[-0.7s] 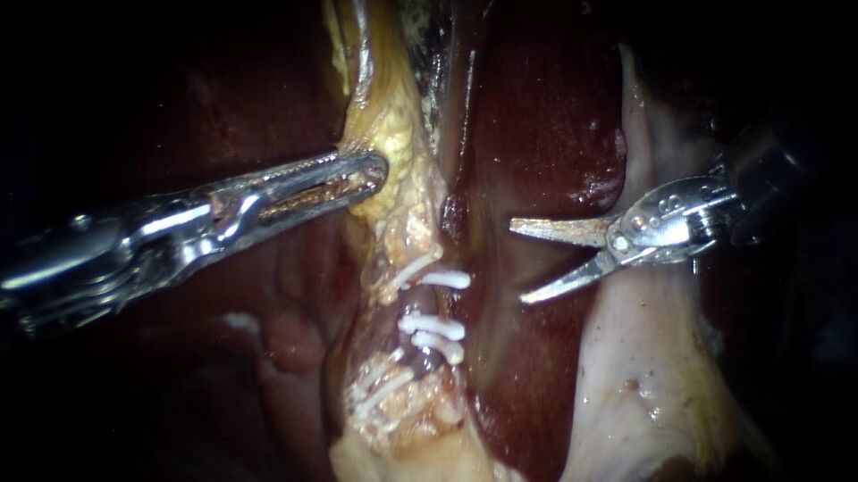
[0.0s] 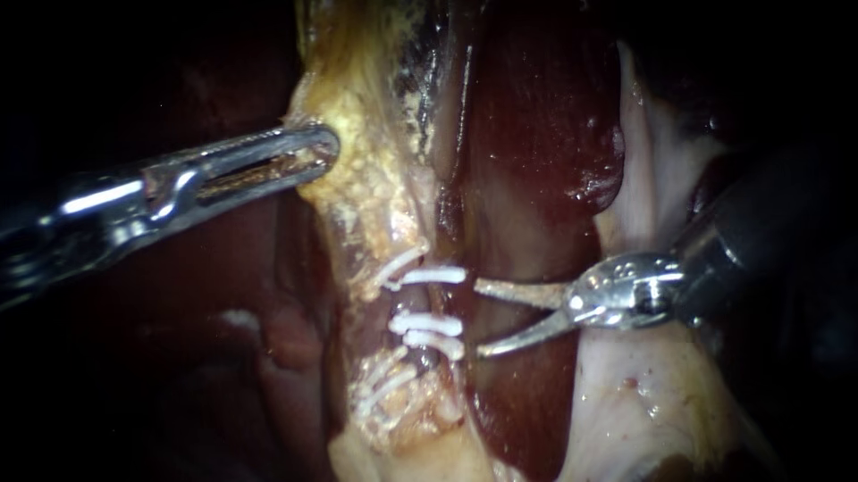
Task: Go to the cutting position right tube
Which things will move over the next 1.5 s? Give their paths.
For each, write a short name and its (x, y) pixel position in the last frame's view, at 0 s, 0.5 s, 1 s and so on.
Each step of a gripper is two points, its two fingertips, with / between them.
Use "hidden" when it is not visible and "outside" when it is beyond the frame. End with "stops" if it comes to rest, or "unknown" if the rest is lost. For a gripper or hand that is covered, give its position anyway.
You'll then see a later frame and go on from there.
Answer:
yellowish gallbladder with clipped tubes: (374, 147) (343, 139) stops
left gripper: (338, 139)/(334, 157) (273, 134)/(269, 153) (267, 137)/(263, 157) (266, 138)/(262, 158)
right gripper: (475, 285)/(477, 352) (425, 303)/(426, 360) (417, 299)/(405, 349) (386, 304)/(381, 354)

